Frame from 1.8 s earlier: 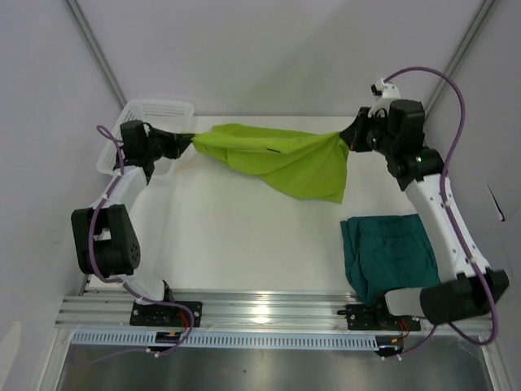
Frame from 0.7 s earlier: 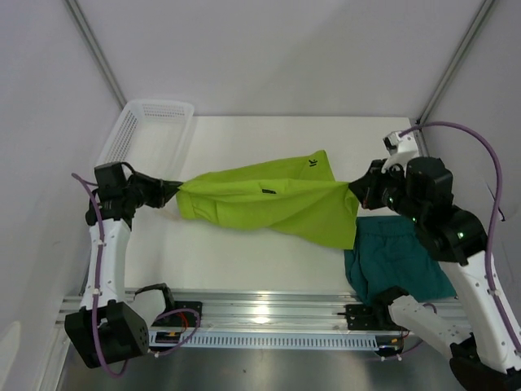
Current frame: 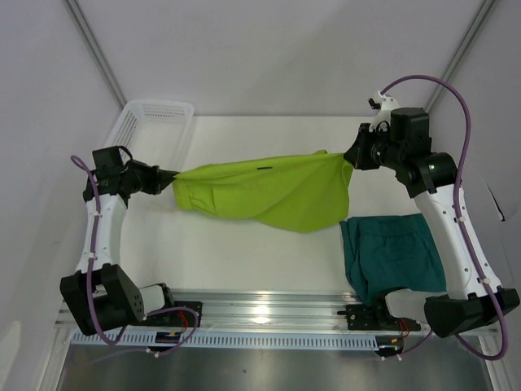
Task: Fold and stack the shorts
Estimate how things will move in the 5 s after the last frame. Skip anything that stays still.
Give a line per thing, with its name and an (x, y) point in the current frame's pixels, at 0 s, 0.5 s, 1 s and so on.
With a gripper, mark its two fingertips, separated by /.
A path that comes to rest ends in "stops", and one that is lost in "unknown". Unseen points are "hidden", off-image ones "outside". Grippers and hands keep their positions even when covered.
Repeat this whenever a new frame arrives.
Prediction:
lime green shorts: (275, 191) (275, 190) (270, 183) (269, 170) (269, 172) (269, 172) (269, 172) (269, 172) (272, 172) (290, 172) (294, 169)
robot's left gripper: (177, 174)/(177, 174) (177, 174)/(177, 174) (178, 160)/(178, 160) (203, 136)/(204, 119) (200, 139)/(205, 116) (201, 163)/(213, 142) (205, 181)/(221, 163) (207, 185)/(223, 167) (208, 189)/(224, 172) (209, 196)/(224, 179) (211, 203)/(226, 187)
robot's right gripper: (346, 155)/(346, 155) (346, 155)/(346, 155) (342, 144)/(342, 144) (340, 126)/(344, 127) (333, 140)/(347, 145) (315, 185)/(331, 187) (302, 202)/(320, 209) (310, 192)/(322, 216) (311, 197)/(316, 220) (342, 202)/(342, 202) (357, 160)/(373, 176)

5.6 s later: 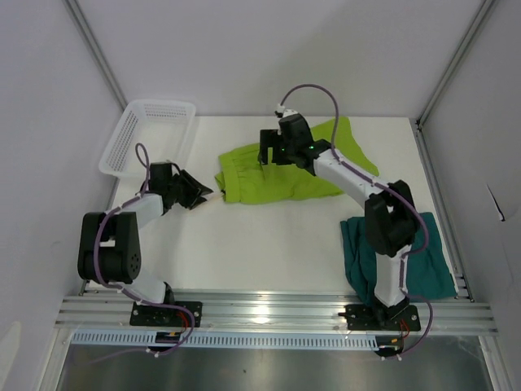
lime green shorts: (300, 166) (301, 167) (302, 168) (304, 170) (304, 171) (304, 171) (306, 170) (309, 168) (311, 166) (313, 165) (317, 162)
robot's left gripper: (206, 199)/(211, 191) (199, 207)/(209, 193) (195, 208)/(206, 193) (201, 214)/(211, 200) (215, 210)/(222, 200) (222, 207)/(228, 199) (226, 202)/(230, 196) (228, 197)/(228, 197) (229, 196)/(229, 196) (229, 195)/(229, 195) (230, 197)/(234, 190)
robot's right gripper: (260, 159)/(283, 157) (228, 176)/(250, 168) (229, 190)/(243, 183) (244, 202)/(251, 198) (238, 206)/(255, 196) (242, 197)/(256, 188) (243, 199)/(255, 190) (242, 198)/(253, 189) (247, 198)/(258, 188) (258, 192)/(260, 190) (263, 192)/(263, 192)

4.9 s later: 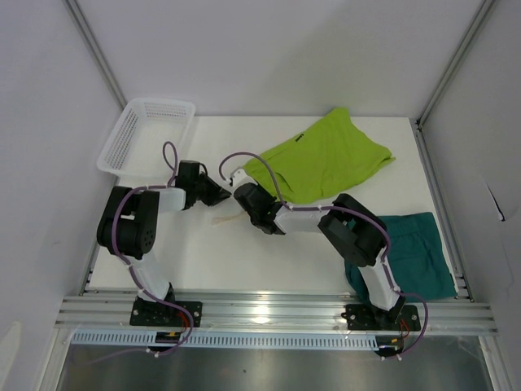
lime green shorts: (317, 162) (316, 163) (315, 163) (313, 165) (313, 169) (313, 169) (310, 170) (309, 171) (307, 173) (302, 180) (300, 182)
robot's left gripper: (230, 195)/(230, 194) (235, 198)/(240, 191) (238, 193)/(239, 192) (238, 190)/(238, 190) (237, 191)/(237, 191) (235, 191)/(235, 191) (233, 189)/(233, 189) (233, 189)/(233, 189) (231, 190)/(231, 190) (220, 192)/(226, 184) (211, 197)/(219, 188)
robot's right gripper: (263, 192)/(264, 192) (260, 192)/(260, 192) (259, 192)/(259, 192) (259, 194)/(259, 194) (264, 203)/(264, 203) (261, 215)/(272, 212) (250, 207)/(265, 203) (254, 196)/(254, 196) (251, 209)/(251, 209) (239, 217)/(239, 217) (239, 217)/(239, 217)

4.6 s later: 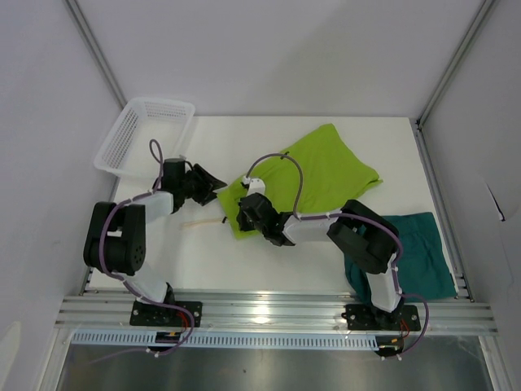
lime green shorts: (300, 182) (301, 182) (303, 181) (298, 186) (281, 203) (279, 204) (279, 204) (270, 197) (260, 191) stops
robot's left gripper: (219, 194)/(225, 185) (206, 194)/(214, 184) (224, 200)/(232, 193) (236, 194)/(242, 188) (218, 186)/(224, 181) (211, 196)/(219, 191) (209, 233)/(218, 224) (216, 233)/(223, 226) (194, 218)/(199, 211) stops
robot's right gripper: (238, 218)/(238, 218) (239, 216)/(240, 216) (258, 196)/(261, 196) (259, 222)/(260, 222) (230, 232)/(240, 229) (298, 194)/(318, 201) (315, 220)/(331, 237) (315, 223)/(323, 237) (292, 203)/(303, 218) (316, 196)/(325, 211) (331, 204)/(331, 204)

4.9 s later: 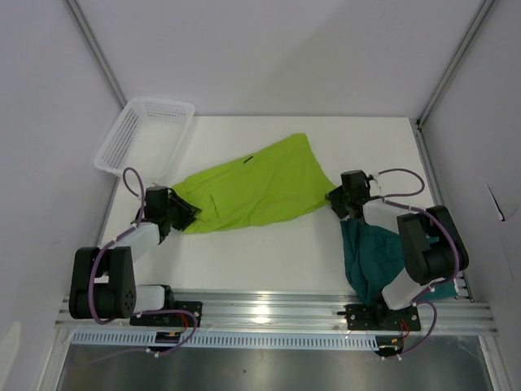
lime green shorts: (257, 188) (262, 189) (274, 190) (281, 191) stops
robot's left gripper: (194, 217)/(199, 210) (194, 217)/(199, 210) (198, 218)/(204, 210) (204, 210)/(212, 204) (192, 231)/(208, 216) (193, 233)/(209, 219) (201, 231)/(213, 216) (202, 230)/(213, 214) (205, 224)/(214, 208) (199, 216)/(208, 200) (200, 211)/(207, 199)
robot's right gripper: (328, 197)/(333, 206) (337, 205)/(337, 205) (345, 206)/(345, 206) (354, 189)/(369, 204) (288, 175)/(301, 177) (235, 191)/(235, 191) (218, 203)/(218, 203) (222, 208)/(222, 208) stops

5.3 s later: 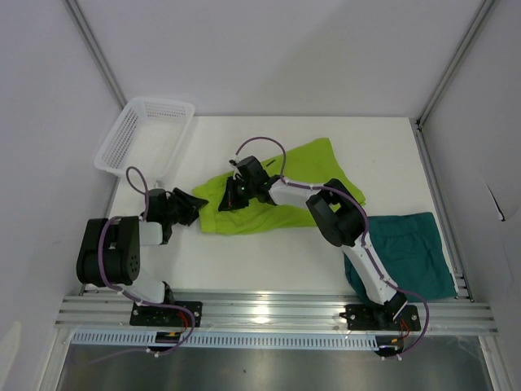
lime green shorts: (281, 191) (284, 192) (287, 194) (287, 194) (287, 194) (287, 194) (285, 193) (276, 195) (264, 199) (260, 200) (260, 203)
robot's left gripper: (203, 209)/(207, 201) (208, 203)/(212, 198) (213, 201)/(218, 196) (213, 204)/(220, 199) (215, 205)/(216, 204) (216, 199)/(217, 198) (213, 187)/(214, 186) (209, 183)/(211, 183) (203, 170)/(205, 170) (207, 171)/(209, 170) (214, 169)/(216, 169)
robot's right gripper: (220, 211)/(220, 211) (219, 210)/(219, 210) (220, 210)/(220, 210) (220, 211)/(220, 211) (219, 213)/(219, 213) (233, 209)/(235, 209) (267, 213)/(267, 213) (241, 226)/(241, 226) (247, 212)/(247, 212) (251, 214)/(251, 214) (242, 227)/(242, 227)

